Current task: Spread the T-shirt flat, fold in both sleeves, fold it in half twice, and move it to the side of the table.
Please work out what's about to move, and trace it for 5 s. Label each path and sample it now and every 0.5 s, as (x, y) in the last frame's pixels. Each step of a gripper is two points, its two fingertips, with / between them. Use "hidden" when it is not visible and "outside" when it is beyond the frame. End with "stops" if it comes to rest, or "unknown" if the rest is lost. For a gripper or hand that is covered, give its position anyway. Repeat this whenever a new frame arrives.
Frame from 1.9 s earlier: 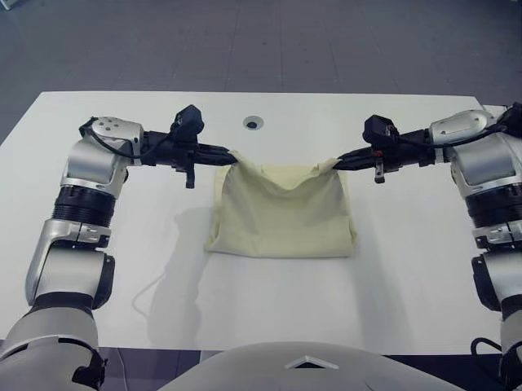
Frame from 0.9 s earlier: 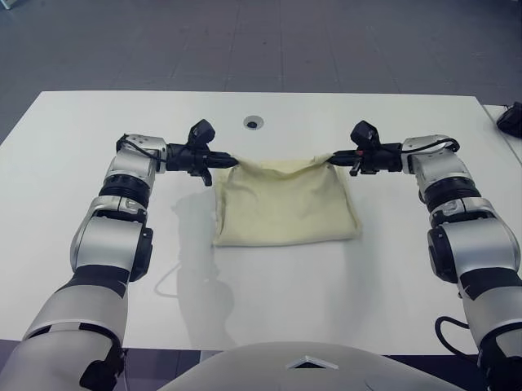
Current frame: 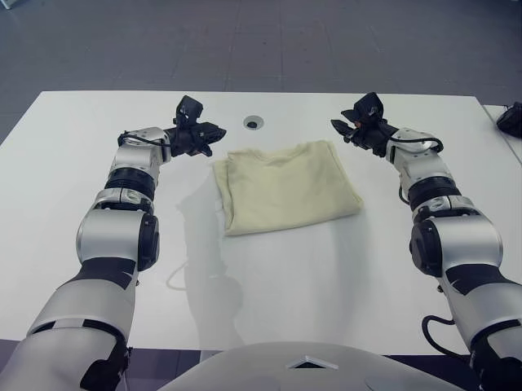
pale yellow T-shirt: (285, 189) (287, 189) (284, 200) (281, 211) (277, 222) (274, 222) stops
left gripper: (217, 126)/(227, 131) (248, 146)/(261, 171) (239, 147)/(250, 178) (231, 147)/(239, 184) (222, 148)/(228, 191) (232, 147)/(234, 189) (243, 147)/(241, 187) (214, 223)/(206, 279) (222, 248)/(213, 296) (233, 247)/(222, 275) (229, 261)/(226, 269)
right gripper: (341, 112)/(330, 121) (347, 134)/(332, 160) (346, 141)/(332, 174) (344, 148)/(331, 188) (342, 155)/(331, 202) (322, 183)/(320, 231) (302, 212)/(308, 259) (323, 251)/(322, 313) (321, 258)/(323, 315) (296, 253)/(298, 302) (303, 264)/(305, 294)

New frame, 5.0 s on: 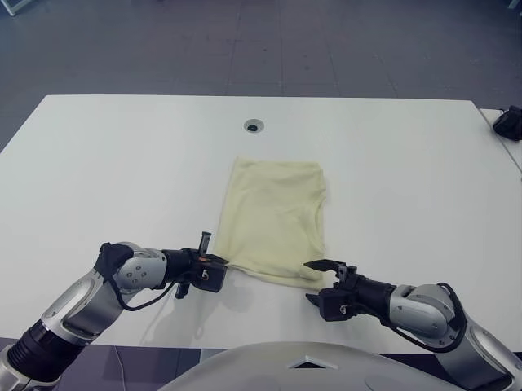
pale yellow T-shirt: (272, 222) (272, 226) (273, 234) (278, 252) (281, 255) (281, 244) (280, 230) (279, 222) stops
left gripper: (229, 261)/(226, 269) (229, 267)/(226, 272) (234, 282)/(232, 288) (238, 298)/(238, 306) (236, 290)/(238, 299) (234, 254)/(237, 263) (235, 211)/(239, 218) (237, 181)/(242, 192) (241, 173)/(249, 192) (240, 169)/(251, 197) (222, 177)/(237, 214)
right gripper: (303, 264)/(305, 294) (310, 273)/(312, 286) (325, 280)/(328, 288) (326, 296)/(328, 304) (335, 285)/(336, 296) (338, 252)/(336, 262) (334, 216)/(329, 224) (326, 192)/(320, 203) (312, 188)/(305, 206) (303, 185)/(294, 212) (311, 186)/(299, 224)

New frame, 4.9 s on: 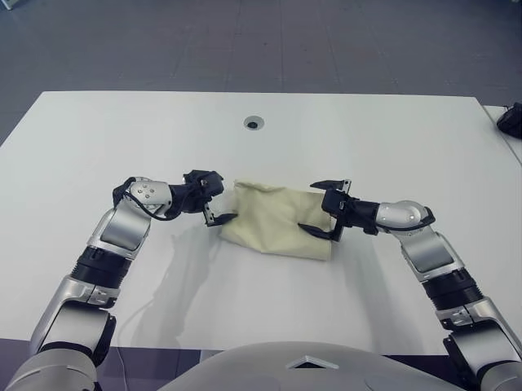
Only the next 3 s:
pale yellow T-shirt: (279, 221) (281, 222) (287, 227) (299, 239) (315, 255) (332, 270) (422, 240)
left gripper: (223, 178)/(238, 215) (218, 172)/(232, 209) (236, 157)/(253, 191) (227, 138)/(253, 167) (199, 118)/(238, 139) (172, 97)/(224, 111) (174, 98)/(229, 109)
right gripper: (310, 186)/(298, 224) (316, 188)/(303, 226) (320, 195)/(308, 234) (317, 205)/(305, 245) (310, 218)/(296, 257) (303, 231)/(288, 270) (430, 206)/(391, 218)

